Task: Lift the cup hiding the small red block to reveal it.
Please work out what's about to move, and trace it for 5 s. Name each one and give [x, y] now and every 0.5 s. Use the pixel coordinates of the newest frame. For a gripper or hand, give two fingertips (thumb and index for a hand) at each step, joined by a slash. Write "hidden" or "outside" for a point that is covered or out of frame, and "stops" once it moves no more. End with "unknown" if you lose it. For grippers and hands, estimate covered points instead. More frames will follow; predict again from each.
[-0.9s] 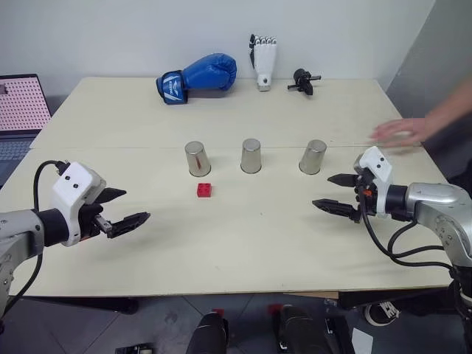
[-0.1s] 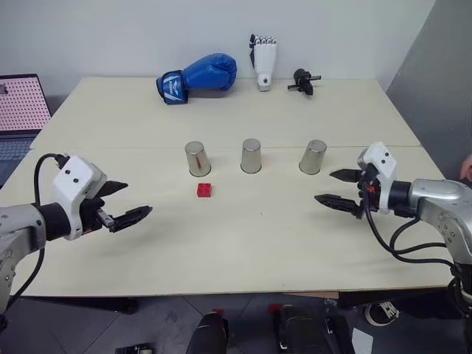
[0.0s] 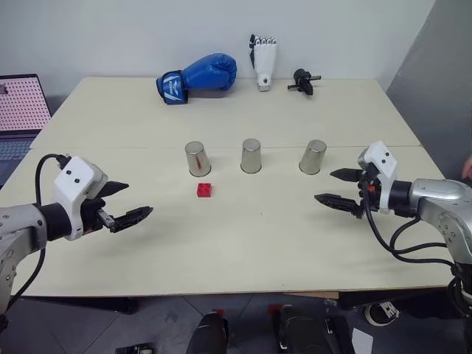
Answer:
small red block: [204, 190] [204, 190] [204, 190] [204, 190] hidden hidden hidden hidden hidden hidden [245, 164]
steel cup: [198, 159] [198, 159] [198, 160] [199, 160] [203, 145] [249, 157] [250, 159] [248, 158] [252, 153] [259, 148] [267, 148]
steel cup: [251, 156] [251, 156] [251, 156] [249, 157] [243, 159] [197, 159] [197, 159] [196, 159] [194, 159] stops
left gripper: [129, 185]/[153, 209] [130, 185]/[153, 209] [129, 185]/[153, 209] [129, 185]/[153, 209] [130, 183]/[153, 206] [130, 182]/[153, 206] [142, 187]/[164, 212] [181, 191]/[204, 212] [187, 192]/[211, 212] [184, 192]/[209, 212] [183, 192]/[207, 213]
right gripper: [330, 173]/[314, 196] [330, 173]/[314, 196] [330, 174]/[314, 196] [330, 174]/[314, 196] [330, 174]/[313, 196] [330, 174]/[313, 196] [318, 178]/[302, 200] [265, 159]/[248, 177] [259, 148]/[242, 161] [265, 138]/[249, 148] [272, 134]/[256, 141]
human hand on the left: [471, 180]/[462, 177] outside [269, 108]/[265, 117] [211, 159]/[186, 164] [213, 150]/[192, 148] outside [281, 131]/[263, 129] [412, 144]/[395, 149] [446, 152]/[433, 155] [456, 159]/[446, 158] [464, 164]/[455, 161]
human hand on the right: outside outside outside [378, 123]/[373, 135] [249, 148]/[231, 159] [202, 150]/[179, 159] [304, 28]/[288, 34] outside outside outside outside

